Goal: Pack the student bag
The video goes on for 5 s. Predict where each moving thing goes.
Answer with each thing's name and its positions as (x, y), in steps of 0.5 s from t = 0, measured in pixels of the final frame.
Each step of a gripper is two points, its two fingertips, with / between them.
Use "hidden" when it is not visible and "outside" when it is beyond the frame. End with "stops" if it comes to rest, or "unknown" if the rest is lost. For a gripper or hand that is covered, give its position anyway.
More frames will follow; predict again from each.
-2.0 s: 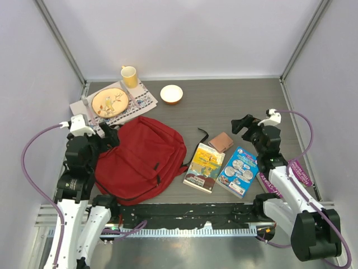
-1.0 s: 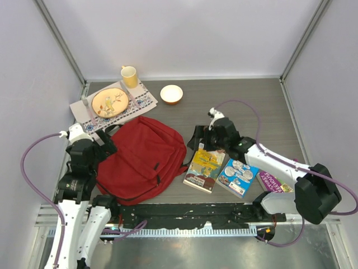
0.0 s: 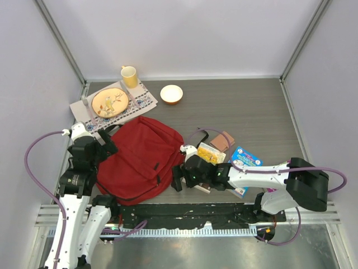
red backpack: (140, 160) (140, 160) (140, 160) (140, 160) (140, 160) (140, 160) (140, 160) (143, 153) (155, 133) (187, 127) (186, 146)
yellow book: (204, 168) (204, 168) (205, 165) (212, 158) (218, 151) stops
brown wallet: (222, 142) (223, 141) (223, 141) (229, 136) (235, 130) (235, 129) (235, 129) (235, 129) hidden hidden (235, 129)
robot's left gripper: (94, 153)/(113, 143) (94, 153)/(113, 143) (94, 153)/(113, 143) (94, 153)/(113, 143) (95, 153)/(113, 143) (95, 153)/(114, 143) (96, 153)/(114, 143) (96, 153)/(114, 143) (95, 152)/(113, 142) (106, 145)/(124, 140) (132, 150)/(148, 149)
robot's right gripper: (173, 184)/(189, 177) (184, 165)/(201, 162) (173, 196)/(187, 186) (179, 184)/(194, 177) (188, 175)/(204, 170) (176, 161)/(192, 157) (176, 150)/(191, 150) (175, 150)/(176, 150) (179, 129)/(179, 129) (213, 127)/(214, 127) (217, 153)/(217, 153)

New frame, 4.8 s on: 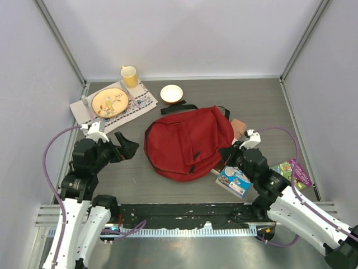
red backpack: (189, 143) (180, 151) (180, 151) (180, 151) (180, 151) (179, 151) (179, 151) (179, 151) (179, 146) (180, 142) (181, 142)
robot's left gripper: (123, 147)/(139, 144) (160, 159)/(177, 165) (179, 168)/(191, 171) (186, 175)/(191, 176) (186, 178)/(190, 178) (187, 177)/(188, 177) (185, 179)/(187, 179) (183, 178)/(183, 178) (170, 174)/(170, 174) (165, 175)/(165, 175) (173, 166)/(173, 166)
robot's right gripper: (220, 150)/(220, 150) (216, 156)/(216, 156) (215, 154)/(216, 154) (215, 154)/(216, 154) (215, 154)/(216, 154) (215, 154)/(216, 154) (215, 154)/(216, 154) (216, 154)/(216, 154) (219, 144)/(219, 144) (214, 139)/(227, 143) (218, 140)/(231, 149)

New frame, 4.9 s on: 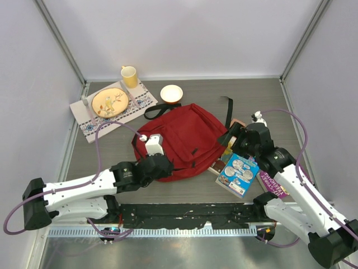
red backpack: (181, 142) (184, 144) (186, 145) (186, 146) (191, 141) (194, 137) (198, 139) (201, 142) stops
robot's left gripper: (173, 165)/(173, 165) (183, 171)/(183, 171) (192, 174)/(192, 174) (192, 171)/(192, 171) (178, 176)/(178, 176) (161, 177)/(161, 177) (165, 168)/(184, 168) (169, 165)/(187, 162) (175, 165)/(191, 162) (177, 173)/(191, 170) (182, 175)/(189, 173)
robot's right gripper: (218, 139)/(232, 148) (212, 159)/(220, 170) (202, 169)/(208, 178) (196, 168)/(200, 175) (204, 161)/(204, 161) (211, 153)/(211, 153) (215, 156)/(215, 156) (217, 164)/(217, 164) stops

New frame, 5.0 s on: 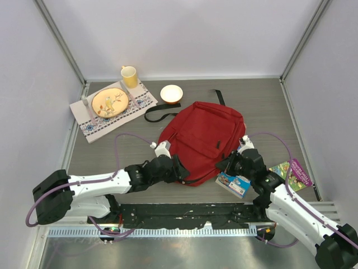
red backpack: (202, 142) (202, 142) (202, 142) (199, 141) (194, 140) (192, 141) (191, 143) (191, 143) (188, 145) stops
robot's left gripper: (182, 175)/(189, 173) (184, 175)/(188, 174) (186, 175)/(186, 175) (171, 170)/(171, 170) (164, 171)/(164, 171) (182, 176)/(182, 176) (192, 172)/(192, 172) (192, 171)/(192, 171) (158, 171)/(158, 171) (155, 170)/(155, 170) (162, 169)/(162, 169)
robot's right gripper: (217, 165)/(217, 165) (216, 165)/(217, 165) (217, 165)/(217, 165) (217, 161)/(217, 161) (210, 154)/(217, 156) (208, 157)/(218, 165) (206, 169)/(213, 180) (204, 171)/(205, 171) (211, 172)/(211, 172) (209, 167)/(218, 171) (200, 162)/(211, 161)

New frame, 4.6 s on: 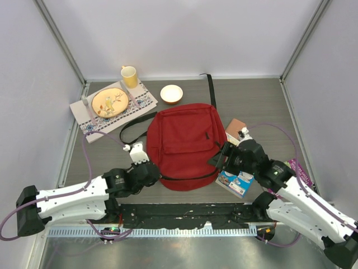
red backpack: (186, 146) (186, 146) (186, 146) (186, 146) (185, 150) (185, 151) (185, 151) (184, 151) (178, 151) (167, 150) (160, 149)
robot's left gripper: (158, 169)/(158, 169) (161, 169)/(161, 169) (159, 168)/(159, 168) (158, 168)/(158, 168) (150, 163)/(150, 163) (145, 161)/(146, 161) (131, 163)/(148, 155) (133, 162)/(150, 155) stops
robot's right gripper: (208, 162)/(219, 167) (190, 168)/(201, 163) (172, 181)/(182, 169) (172, 179)/(175, 175) (176, 184)/(176, 183) (175, 184)/(175, 184) (180, 170)/(195, 159) (219, 141)/(235, 145) (214, 148)/(219, 149) (201, 149)/(202, 149) (192, 144)/(198, 142)

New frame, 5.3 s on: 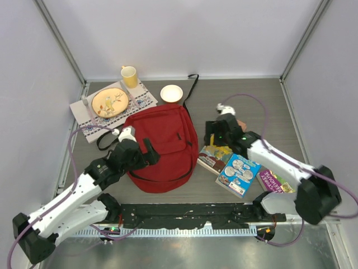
yellow book: (219, 151) (219, 151) (219, 151) (218, 151) (213, 149) (210, 149) (210, 149) (210, 149) (210, 149) (212, 149) (213, 148)
blue book: (239, 171) (239, 171) (239, 171) (239, 171) (235, 169) (233, 167) (233, 167) (233, 167) (233, 167) (235, 169) (235, 169)
purple book: (285, 178) (285, 178) (285, 178) (282, 175) (273, 164) (267, 157) stops
robot's left gripper: (142, 161)/(159, 156) (180, 140)/(199, 141) (191, 142)/(208, 144) (194, 144)/(211, 148) (196, 146)/(214, 149) (205, 139)/(222, 142) (211, 132)/(228, 133) (197, 129)/(213, 127) (201, 134)/(216, 133) (206, 134)/(214, 133) (213, 133)/(213, 133)
robot's right gripper: (206, 138)/(222, 138) (261, 142)/(277, 157) (290, 165)/(296, 185) (287, 173)/(290, 193) (285, 151)/(289, 167) (271, 144)/(279, 160) (258, 136)/(265, 149) (231, 133)/(238, 141) (228, 129)/(236, 137) (223, 134)/(230, 142) (223, 132)/(230, 140)

